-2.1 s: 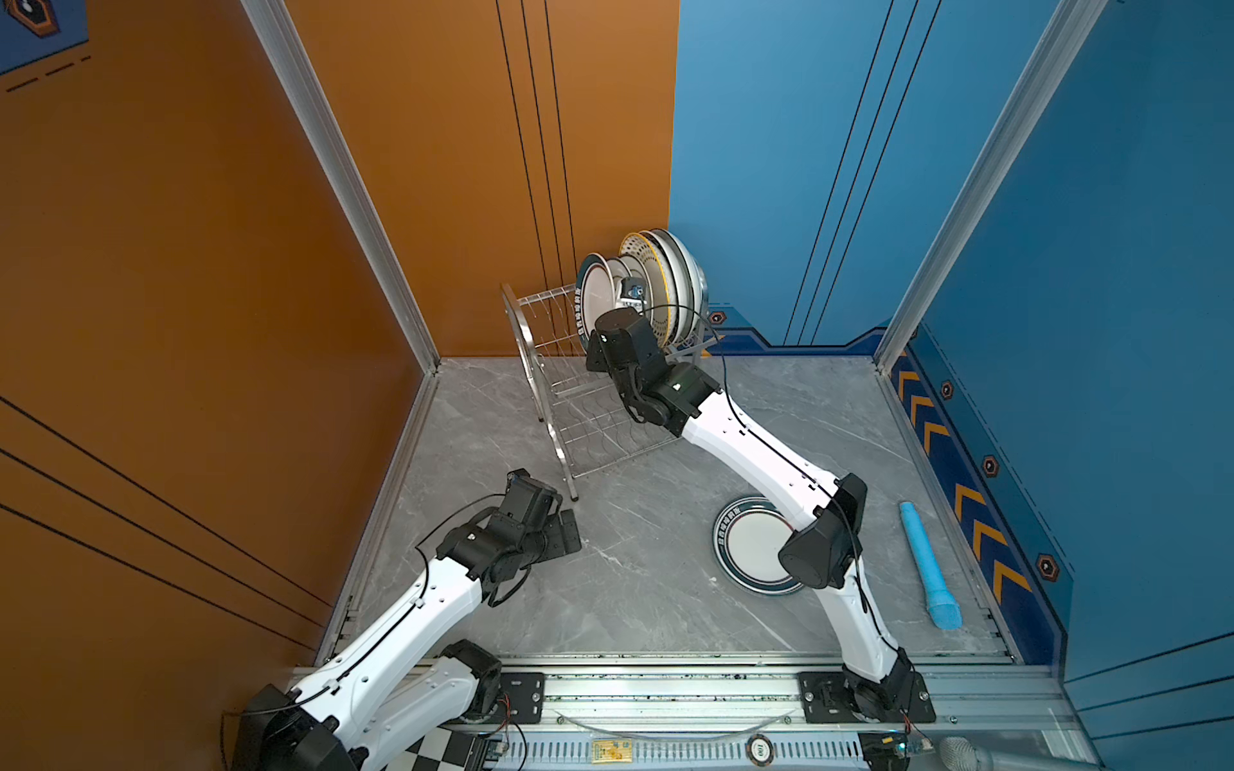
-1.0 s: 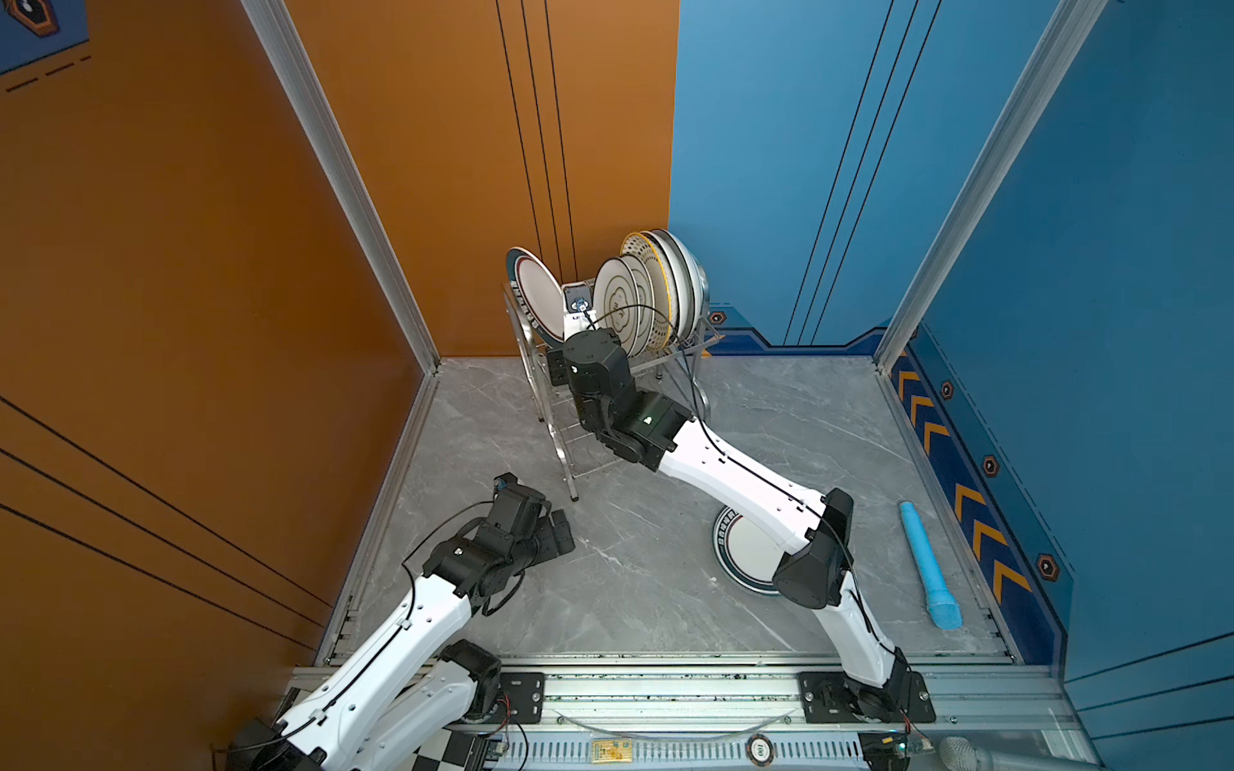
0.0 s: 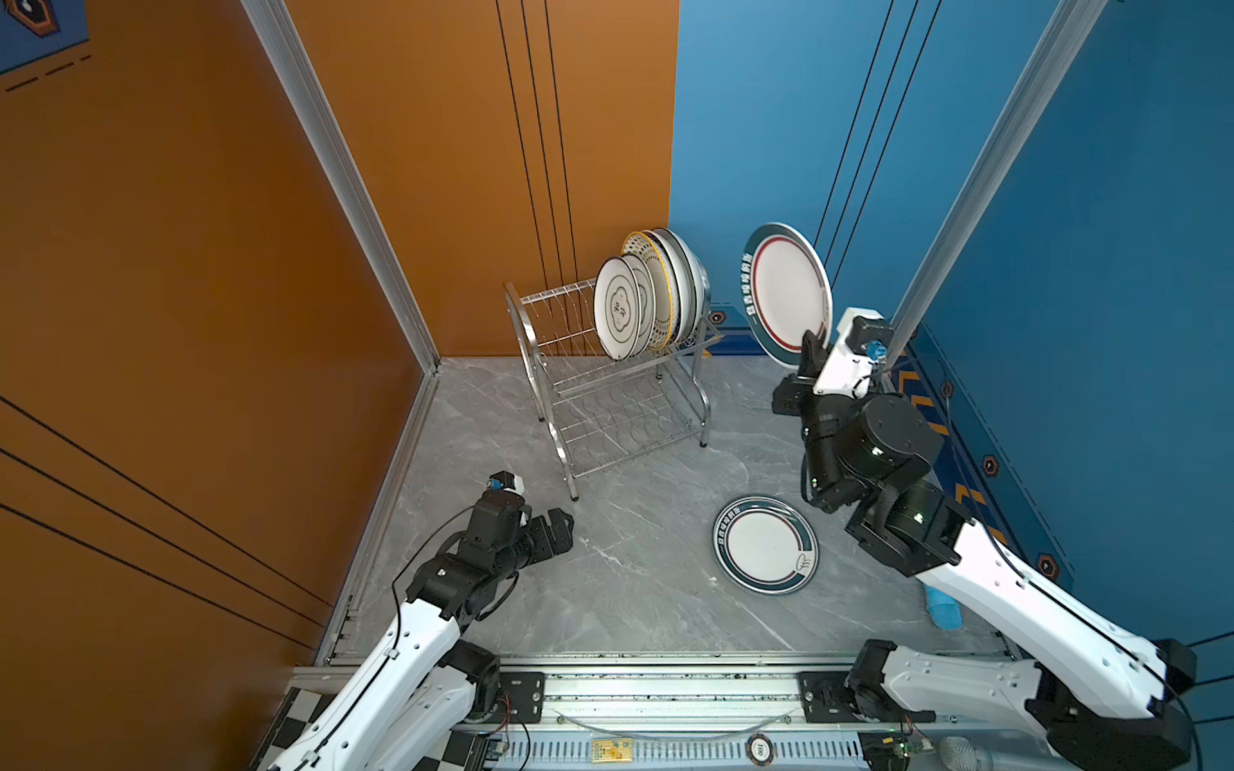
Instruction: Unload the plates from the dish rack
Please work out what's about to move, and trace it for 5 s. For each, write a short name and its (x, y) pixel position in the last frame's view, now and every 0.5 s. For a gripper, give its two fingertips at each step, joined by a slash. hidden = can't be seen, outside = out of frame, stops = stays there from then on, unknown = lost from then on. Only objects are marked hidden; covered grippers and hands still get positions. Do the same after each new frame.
white plate with green and red rim: (787, 295) (828, 427) (754, 497) (715, 495) (702, 493) (715, 490) (724, 508) (735, 523) (746, 529) (756, 536) (760, 540)
robot's left gripper: (530, 533)/(573, 519) (580, 526)/(624, 525) (630, 521)/(671, 525) (655, 515)/(686, 517) (669, 507)/(685, 507) (687, 496)/(689, 496) (694, 505)/(696, 505) (712, 526)/(713, 526) (723, 533)/(725, 533) (726, 535)/(733, 534) (714, 541)/(735, 542)
robot's right gripper: (810, 335)/(812, 335) (857, 458)/(859, 458) (779, 522)/(780, 523) (740, 518)/(741, 519) (726, 517)/(727, 518) (725, 516)/(731, 524) (743, 499)/(767, 521) (826, 494)/(867, 528) (836, 500)/(876, 535) stops

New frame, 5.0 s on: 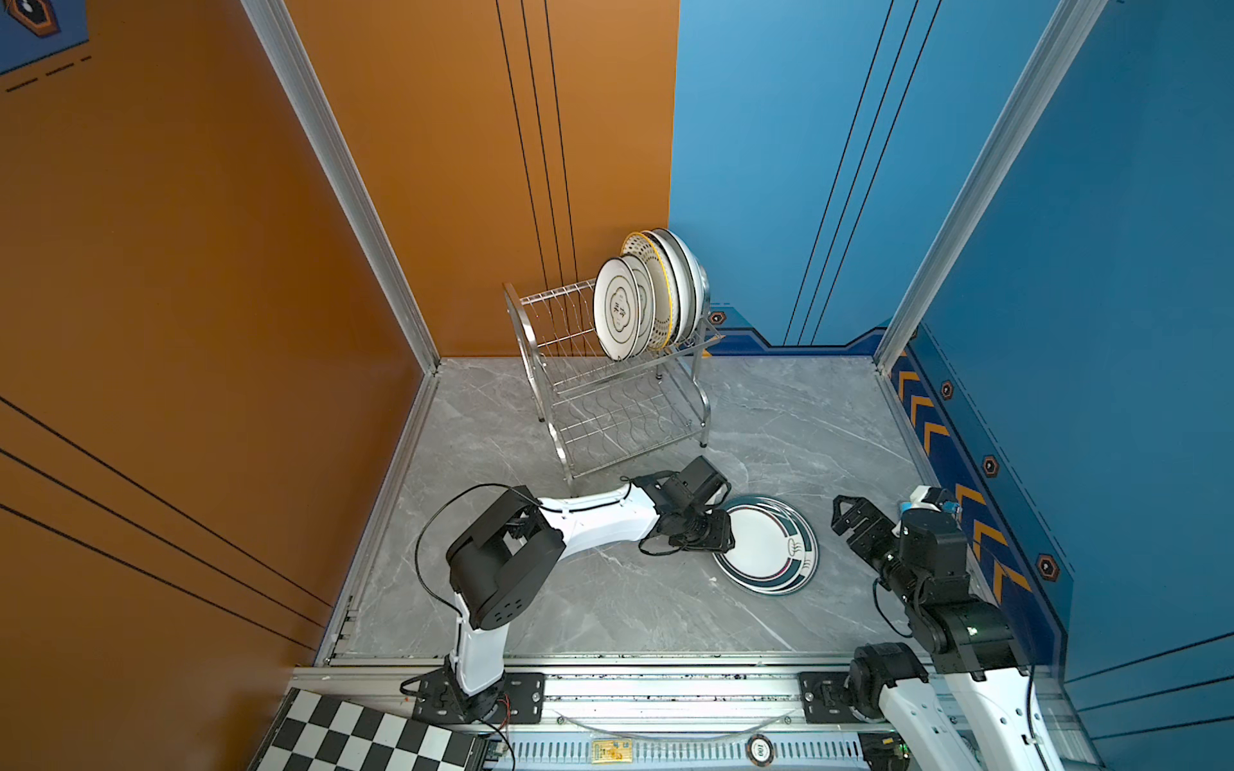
robot's left gripper: (714, 541)/(735, 542) (712, 543)/(737, 546) (712, 545)/(740, 551) (656, 520)/(692, 525) (593, 513)/(639, 513) (565, 515)/(611, 509) (545, 515)/(591, 503) (535, 516)/(580, 502) stops
robot's right gripper: (839, 502)/(879, 537) (838, 502)/(879, 537) (839, 504)/(880, 539) (824, 478)/(866, 504) (718, 364)/(773, 369) (618, 336)/(673, 334) (591, 325)/(644, 324) (583, 323)/(635, 323) (586, 321)/(639, 320) (594, 322)/(645, 320) (601, 317)/(648, 317)

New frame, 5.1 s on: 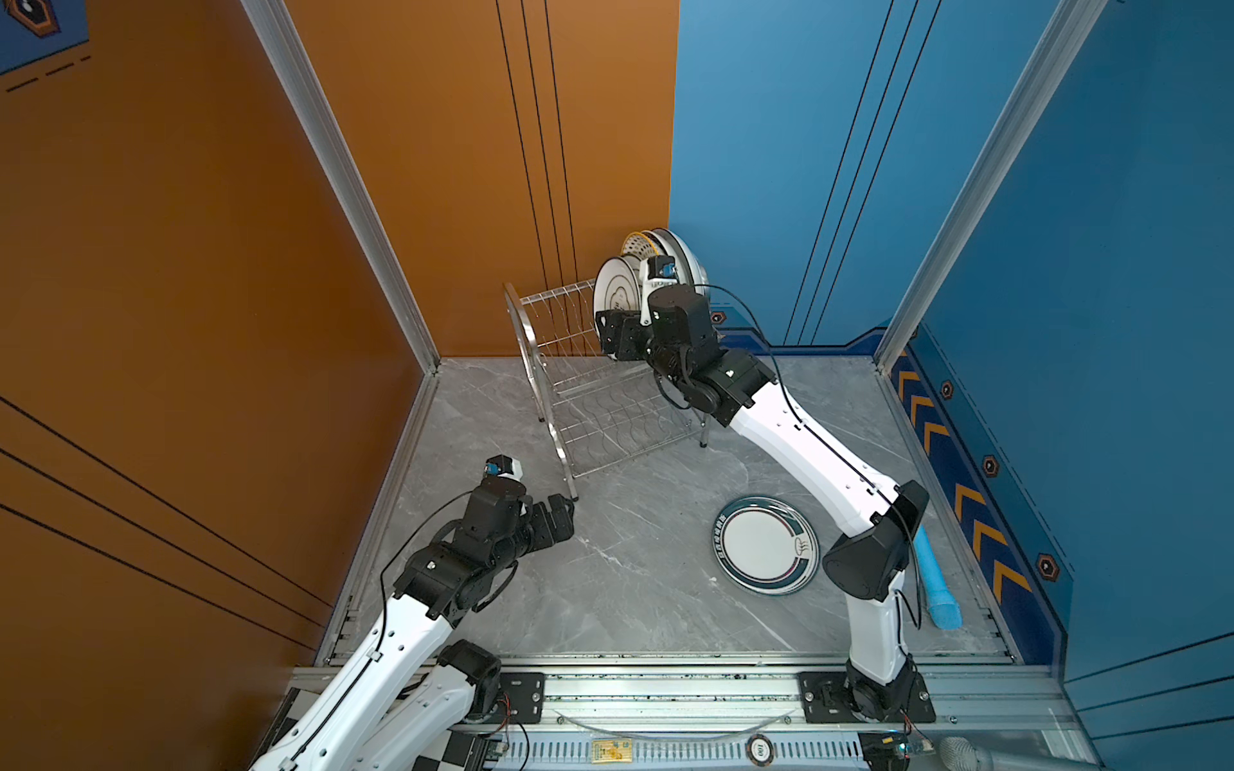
white plate with thin dark rim: (617, 308) (614, 308) (609, 308) (611, 306) (606, 303) (602, 297) (622, 264) (643, 232) (770, 309) (842, 402) (817, 463)
robot's left gripper: (527, 518)/(572, 504) (529, 518)/(574, 503) (531, 522)/(574, 502) (538, 522)/(579, 502) (535, 522)/(577, 503) (538, 524)/(579, 505) (539, 522)/(581, 505) (551, 520)/(594, 506) (575, 519)/(620, 512) (613, 510)/(660, 509) (657, 507)/(695, 508)
robot's right gripper: (601, 316)/(645, 316) (602, 315)/(634, 316) (607, 323)/(628, 322) (621, 320)/(628, 320) (625, 316)/(629, 316) (620, 312)/(623, 312) (611, 293)/(615, 293) (653, 254)/(657, 254) (791, 338)/(795, 338) (861, 431)/(865, 432) (830, 485)/(832, 486)

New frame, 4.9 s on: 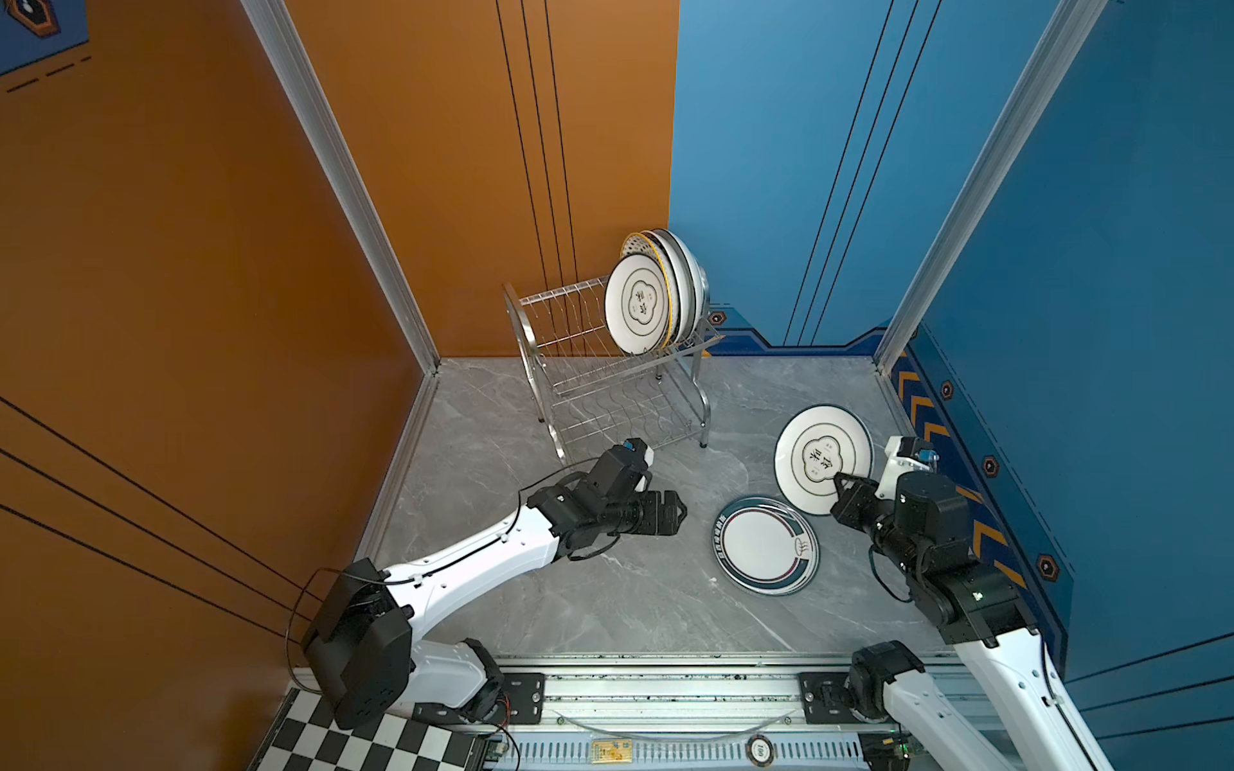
white plate with thin dark rim: (823, 459) (801, 474) (780, 488) (776, 491) (780, 494) (776, 507) (763, 530) (758, 538) stops
robot's left gripper: (646, 509)/(686, 510) (683, 505)/(714, 504) (713, 504)/(736, 503) (733, 502)/(742, 501) (739, 497)/(742, 497) (739, 508)/(741, 508) (726, 528)/(727, 528) (723, 532)/(725, 532) (717, 538)/(728, 537) (716, 541)/(733, 541) (704, 541)/(731, 543)
robot's right gripper: (839, 477)/(842, 479) (812, 496)/(814, 498) (794, 506)/(795, 508) (789, 510)/(789, 512) (789, 508)/(790, 513) (791, 500)/(799, 527) (831, 506)/(861, 539) (835, 516)/(870, 551) stops

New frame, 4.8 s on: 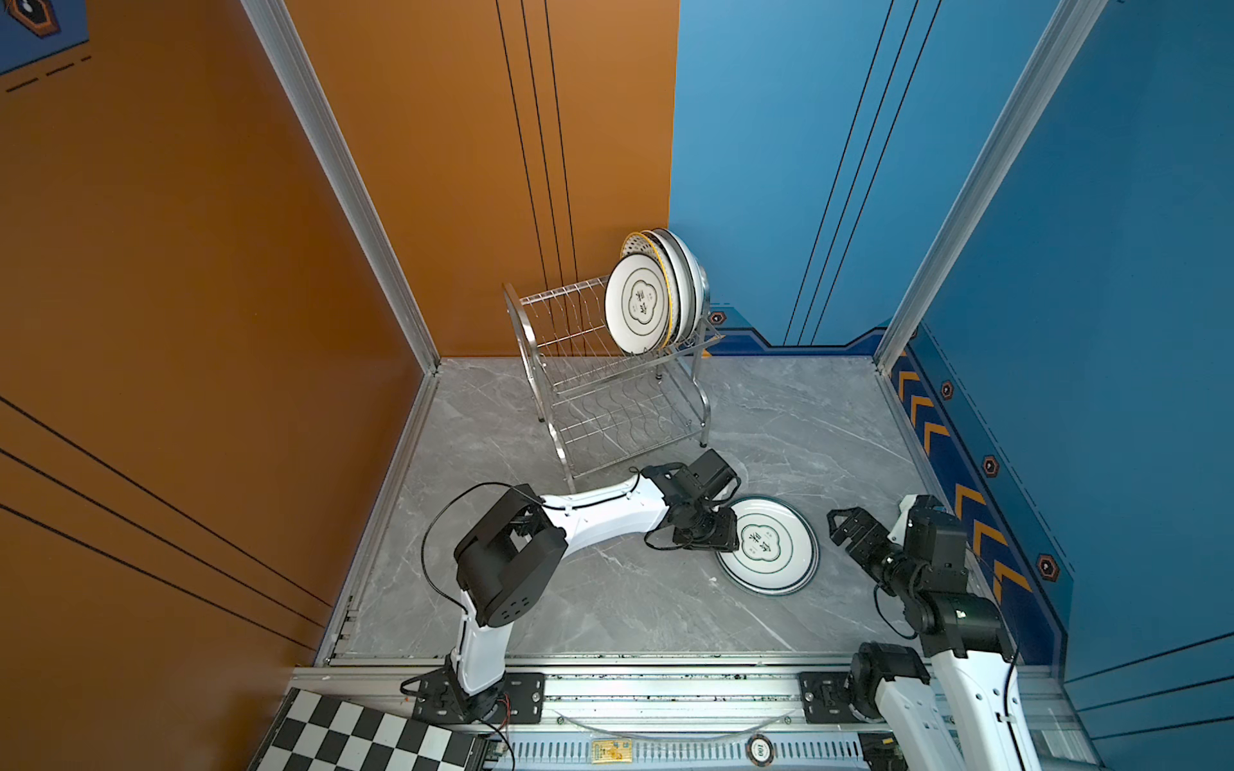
robot's left gripper: (716, 543)/(739, 544) (656, 513)/(700, 517) (583, 510)/(630, 503) (558, 513)/(605, 502) (553, 513)/(600, 501) (553, 513)/(598, 500) (569, 451)/(621, 456) (600, 365)/(655, 385) (613, 324)/(659, 343) (624, 320)/(663, 338) (624, 321)/(661, 339)
robot's right gripper: (831, 517)/(868, 550) (804, 476)/(853, 497) (666, 352)/(728, 362) (591, 311)/(654, 313) (584, 325)/(642, 319) (591, 322)/(648, 319) (603, 321)/(663, 319) (721, 303)/(782, 315) (821, 333)/(874, 357) (843, 349)/(890, 377) (851, 350)/(895, 380)

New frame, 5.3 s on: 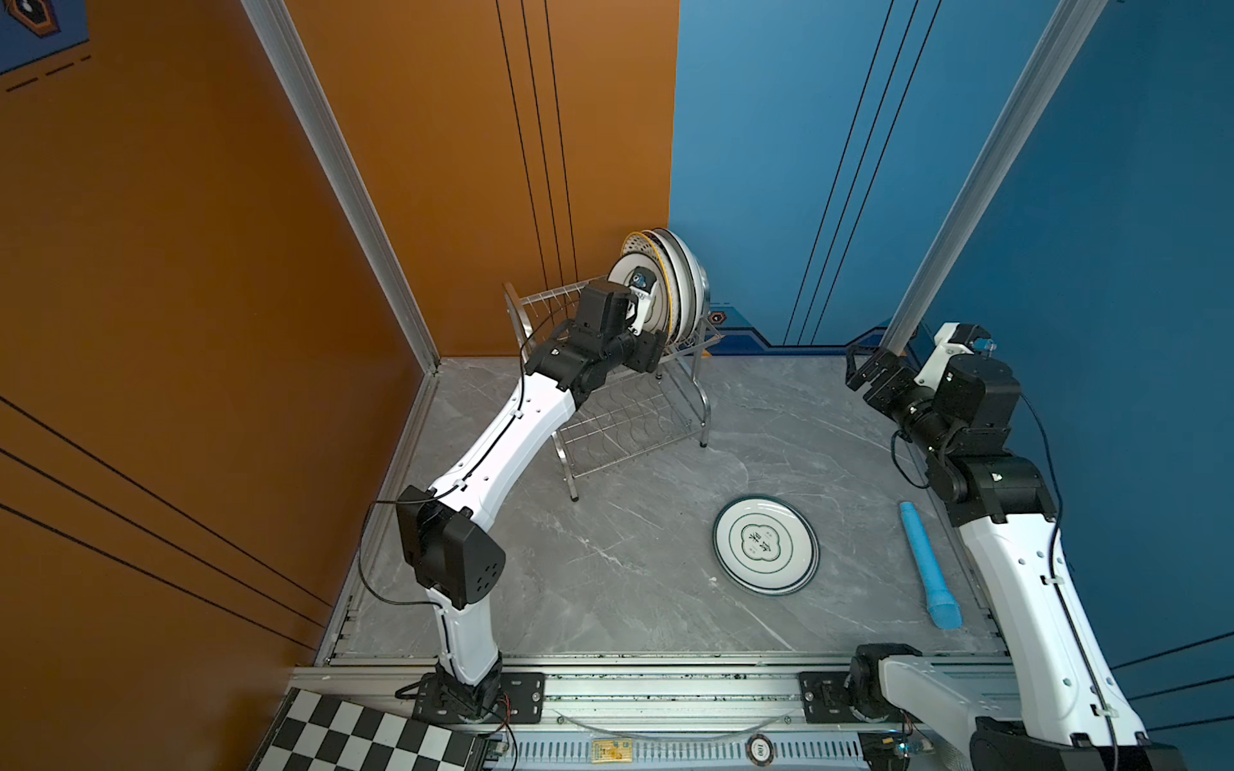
white plate with thin dark rim: (636, 305) (633, 301) (628, 300) (621, 298) (613, 295) (612, 293) (615, 294) (613, 287) (607, 268) (603, 273) (600, 276)
robot's left gripper: (625, 317)/(662, 334) (628, 312)/(663, 326) (628, 313)/(651, 322) (628, 319)/(642, 323) (624, 322)/(629, 324) (621, 325)/(625, 326) (623, 327)/(628, 329) (619, 320)/(624, 321) (610, 305)/(615, 307) (591, 302)/(596, 304) (618, 355)/(623, 359)

